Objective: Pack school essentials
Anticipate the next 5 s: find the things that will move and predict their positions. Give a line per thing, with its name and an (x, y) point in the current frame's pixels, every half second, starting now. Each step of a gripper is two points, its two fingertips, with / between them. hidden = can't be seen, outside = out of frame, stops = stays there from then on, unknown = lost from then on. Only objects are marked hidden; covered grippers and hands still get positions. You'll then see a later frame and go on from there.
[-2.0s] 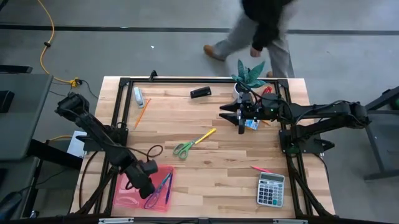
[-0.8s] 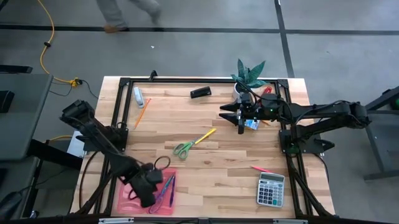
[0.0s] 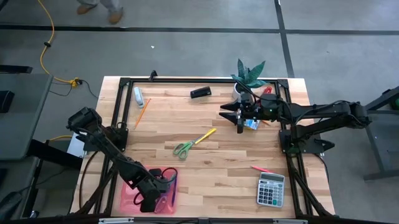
orange pencil: (142, 114) (142, 114) (142, 114) (142, 114) (142, 114) (142, 114) (142, 114) (149, 112) (159, 110) (169, 107) (175, 112)
robot's left gripper: (159, 197)/(159, 197) (161, 178)/(161, 178) (178, 131)/(178, 131) (178, 123)/(178, 123) (178, 120)/(178, 124) (156, 89)/(162, 93) (141, 108)/(147, 110) (140, 114)/(145, 115) (144, 117)/(144, 117) (164, 112)/(164, 112) (177, 118)/(177, 119)

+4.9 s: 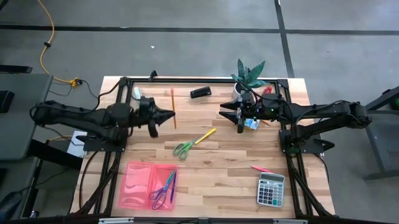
orange pencil: (174, 109) (178, 119) (178, 120) (172, 157) (167, 181) (165, 187) stops
robot's left gripper: (175, 113)/(175, 113) (180, 123)/(180, 123) (180, 124)/(180, 124) (172, 158)/(172, 158) (160, 189)/(160, 189) (163, 188)/(163, 188) (160, 187)/(163, 189) (173, 140)/(174, 146) (167, 102)/(168, 109) (173, 110)/(173, 118) (173, 110)/(173, 118)
robot's right gripper: (219, 113)/(220, 106) (219, 116)/(219, 109) (219, 116)/(219, 109) (219, 116)/(219, 110) (219, 118)/(219, 111) (219, 118)/(219, 112) (219, 119)/(220, 113) (219, 118)/(219, 112) (219, 115)/(219, 108) (219, 115)/(219, 108) (230, 117)/(235, 115)

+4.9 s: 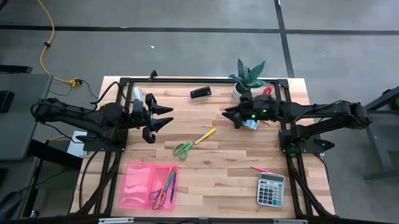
green and blue crayon box: (247, 120) (247, 120) (247, 120) (247, 120) (246, 119) (244, 119) (241, 119) (232, 116) (221, 113) (215, 117) (204, 136)
robot's left gripper: (173, 110)/(173, 118) (173, 110)/(173, 118) (173, 110)/(173, 118) (173, 109)/(173, 117) (173, 109)/(173, 117) (173, 109)/(173, 117) (173, 109)/(173, 117) (173, 109)/(173, 117) (175, 112)/(176, 119) (180, 116)/(181, 124) (171, 110)/(170, 117)
robot's right gripper: (222, 114)/(225, 111) (253, 125)/(259, 124) (254, 125)/(259, 127) (253, 124)/(258, 126) (250, 122)/(254, 124) (248, 121)/(252, 124) (248, 122)/(248, 123) (237, 116)/(237, 116) (229, 110)/(229, 110) (221, 115)/(221, 115) (209, 138)/(209, 138)

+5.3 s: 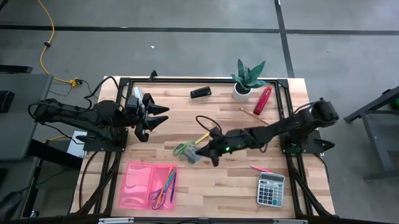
green and blue crayon box: (193, 154) (182, 167) (171, 181) (168, 187) (169, 186) stops
robot's left gripper: (169, 109)/(168, 117) (169, 110)/(168, 118) (169, 110)/(168, 118) (169, 110)/(168, 118) (169, 110)/(168, 118) (169, 112)/(167, 120) (172, 119)/(171, 126) (179, 116)/(179, 123) (183, 125)/(185, 132) (177, 140)/(180, 145) (176, 145)/(179, 150)
robot's right gripper: (196, 153)/(196, 153) (175, 164)/(175, 164) (165, 179)/(165, 179) (171, 184)/(171, 184) (170, 176)/(172, 173) (183, 165)/(185, 159) (216, 146)/(217, 142) (226, 131)/(227, 126) (226, 128)/(227, 123) stops

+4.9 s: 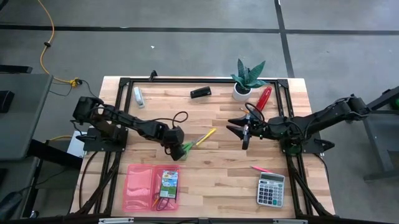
green scissors: (188, 147) (190, 147) (190, 146) (184, 129) (178, 112) (172, 123) (165, 142) (153, 175) (147, 175) (151, 179) (157, 184)
robot's left gripper: (176, 145)/(179, 150) (177, 145)/(179, 149) (174, 141)/(177, 146) (172, 139)/(172, 139) (170, 112)/(170, 112) (170, 114)/(170, 114) (163, 146)/(163, 146) (142, 166)/(142, 166) (147, 154)/(147, 154) (161, 163)/(161, 163) (164, 169)/(164, 169)

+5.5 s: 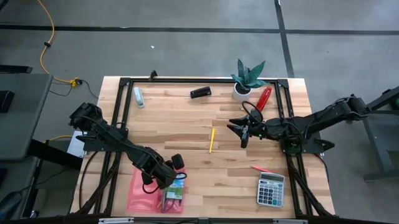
pink pencil case: (156, 189) (156, 189) (156, 189) (158, 190) (159, 191) (160, 191) (160, 192) (166, 189) stops
purple and teal scissors: (170, 195) (171, 195) (171, 195) (172, 195) (173, 196) (174, 197) (175, 197) (179, 195) stops
dark blue pen: (181, 191) (181, 191) (181, 191) (182, 192) (184, 192) (185, 193) (185, 194) (190, 193) stops
orange pencil: (168, 192) (168, 192) (168, 192) (170, 192) (171, 193) (172, 194) (173, 194) (178, 191) stops
green and blue crayon box: (175, 185) (176, 185) (176, 185) (177, 186) (178, 187) (179, 187) (180, 187) (185, 186) stops
green scissors: (163, 189) (164, 190) (163, 190) (164, 191) (166, 192) (167, 193) (167, 193) (173, 189) stops
robot's left gripper: (172, 173)/(169, 174) (171, 169)/(167, 172) (150, 168)/(148, 169) (150, 175)/(150, 175) (162, 171)/(162, 171) (155, 174)/(155, 174) (155, 182)/(155, 182) (175, 178)/(175, 178) (182, 174)/(182, 174) (173, 169)/(173, 169) (180, 172)/(180, 172)

